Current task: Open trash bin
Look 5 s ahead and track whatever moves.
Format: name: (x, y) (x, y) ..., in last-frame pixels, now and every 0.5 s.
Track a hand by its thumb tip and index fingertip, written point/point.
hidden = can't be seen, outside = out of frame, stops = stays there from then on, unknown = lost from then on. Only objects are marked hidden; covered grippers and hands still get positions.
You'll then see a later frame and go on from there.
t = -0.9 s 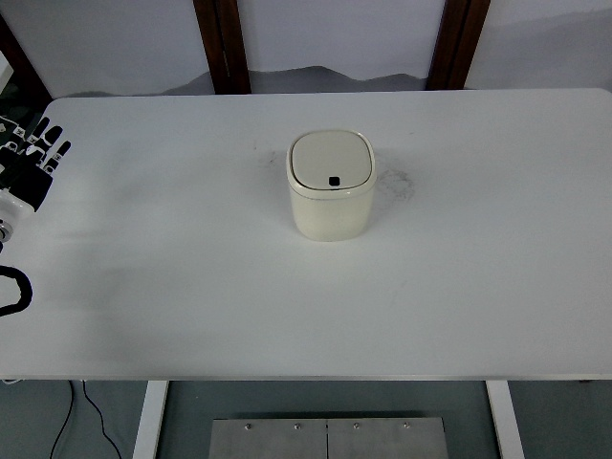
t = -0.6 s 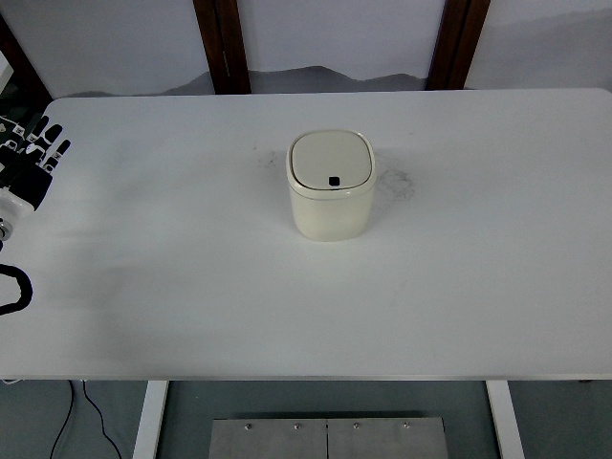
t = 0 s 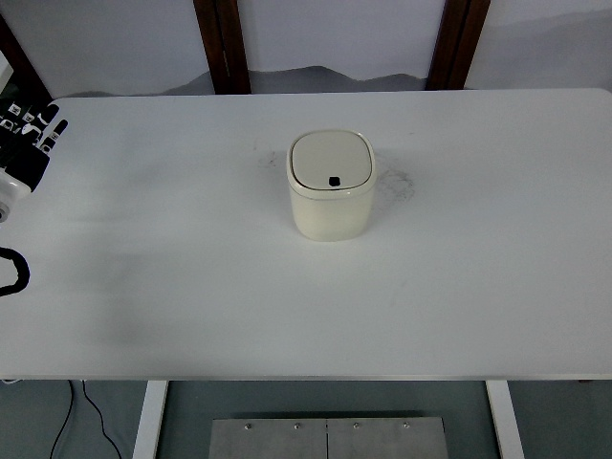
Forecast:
black and white robot hand: (55, 108)/(28, 93) (88, 64)/(62, 31) (168, 55)/(155, 5) (250, 99)/(259, 24) (297, 165)/(332, 86) (297, 209)/(345, 137) (300, 228)/(350, 158) (302, 231)/(351, 162) (308, 223)/(353, 152) (314, 219)/(356, 146) (317, 223)/(359, 150)

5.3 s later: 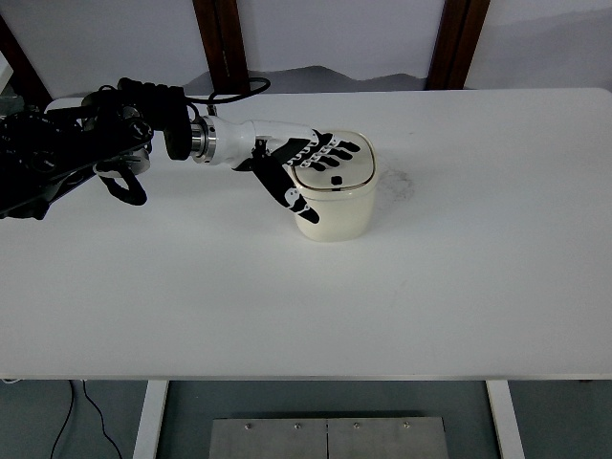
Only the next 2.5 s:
cream trash bin lid: (333, 160) (331, 110) stops
black and white robot hand: (318, 221)/(360, 149) (312, 90)/(333, 6) (173, 6)/(157, 0) (66, 71)/(53, 52) (32, 130)/(24, 120) (18, 157)/(9, 151)

